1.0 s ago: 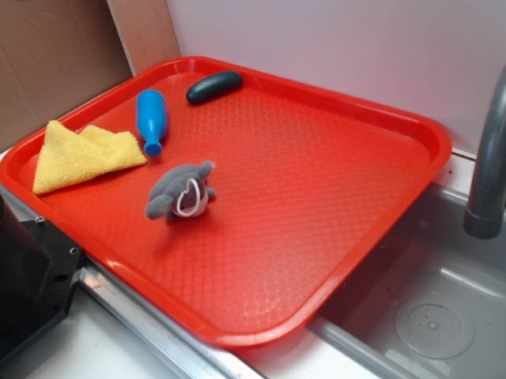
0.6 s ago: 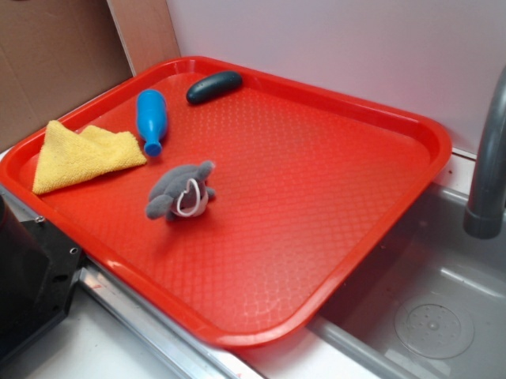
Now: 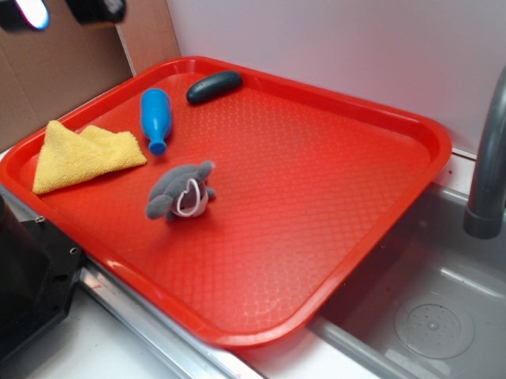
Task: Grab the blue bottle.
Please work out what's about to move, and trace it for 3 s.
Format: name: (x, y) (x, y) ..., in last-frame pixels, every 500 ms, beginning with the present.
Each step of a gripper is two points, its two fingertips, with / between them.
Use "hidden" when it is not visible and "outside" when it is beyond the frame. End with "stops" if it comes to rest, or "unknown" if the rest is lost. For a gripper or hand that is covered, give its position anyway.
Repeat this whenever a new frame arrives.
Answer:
blue plastic bottle: (156, 118) (154, 119) (152, 119) (155, 117) (157, 113) (144, 96) (98, 73)
robot's right gripper: (41, 30)/(103, 23) (88, 78)/(147, 59) (119, 110)/(173, 95) (131, 131)/(181, 120) (143, 126)/(184, 119) (146, 101)/(190, 101) (120, 79)/(163, 83)

